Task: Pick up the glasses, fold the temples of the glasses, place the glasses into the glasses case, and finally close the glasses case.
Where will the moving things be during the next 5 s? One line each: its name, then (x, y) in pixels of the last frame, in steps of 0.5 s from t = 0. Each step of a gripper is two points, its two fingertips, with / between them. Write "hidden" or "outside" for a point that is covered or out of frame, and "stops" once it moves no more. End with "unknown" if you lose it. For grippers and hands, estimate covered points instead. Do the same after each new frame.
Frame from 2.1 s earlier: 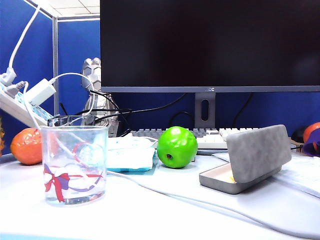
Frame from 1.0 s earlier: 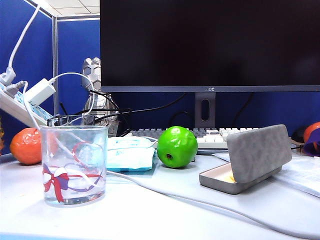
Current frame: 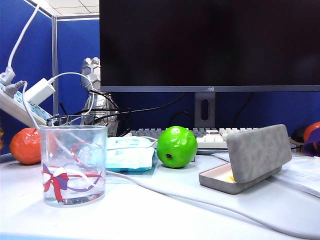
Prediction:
black-framed glasses: (100, 119) (100, 119) (100, 119) (100, 119) (100, 119) (100, 119) (101, 119) (108, 116) (129, 98) (143, 86) (147, 87)
robot's left gripper: outside outside outside (87, 52)/(88, 51) (101, 98)/(125, 86) (112, 98)/(132, 84) (114, 101)/(129, 91) (129, 92)/(130, 91) (142, 65)/(143, 64) (157, 43)/(157, 42) (157, 48)/(158, 46)
robot's right gripper: outside (148, 5)/(149, 6) (126, 45)/(127, 45) outside outside outside outside outside outside outside outside

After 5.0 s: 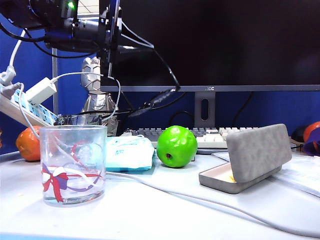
black-framed glasses: (147, 86) (148, 105) (183, 77) (193, 46) (196, 6) hidden hidden hidden hidden hidden hidden
robot's left gripper: (157, 48)/(158, 45) (154, 73)/(155, 71) (181, 39)/(181, 37) outside outside outside outside outside outside outside outside

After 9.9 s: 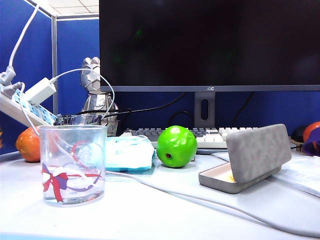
robot's left gripper: outside outside outside outside outside outside outside outside (242, 80)/(244, 78) (255, 113)/(275, 103) (261, 131)/(281, 123)

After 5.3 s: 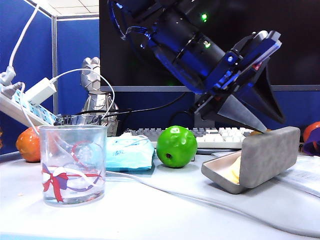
grey glasses case: (254, 160) (250, 160) (250, 160) (251, 160) (248, 160) (248, 160) (248, 157) (247, 150) (244, 156) (241, 163) (244, 166)
robot's left gripper: (275, 131)/(296, 122) (273, 116)/(293, 107) (269, 122)/(291, 116) (280, 131)/(302, 125) (251, 123)/(299, 110) (249, 139)/(294, 135) (267, 146)/(278, 145) (262, 141)/(271, 142) (247, 138)/(254, 141) (257, 166)/(264, 170) (275, 168)/(311, 177)

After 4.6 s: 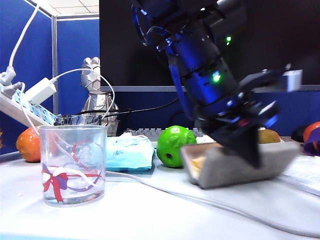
black-framed glasses: hidden hidden hidden hidden hidden hidden hidden hidden hidden (310, 53) (304, 103)
grey glasses case: (240, 164) (245, 166) (247, 166) (247, 166) (247, 166) (255, 166) (260, 168) stops
robot's left gripper: (264, 167)/(273, 171) (275, 168)/(313, 176) (280, 145)/(319, 145) (282, 105)/(282, 105) (283, 142)/(285, 142) (292, 168)/(294, 168) (306, 178)/(309, 179) (303, 117)/(306, 117) (258, 41)/(261, 40) (234, 43)/(236, 42) (228, 46)/(230, 45)

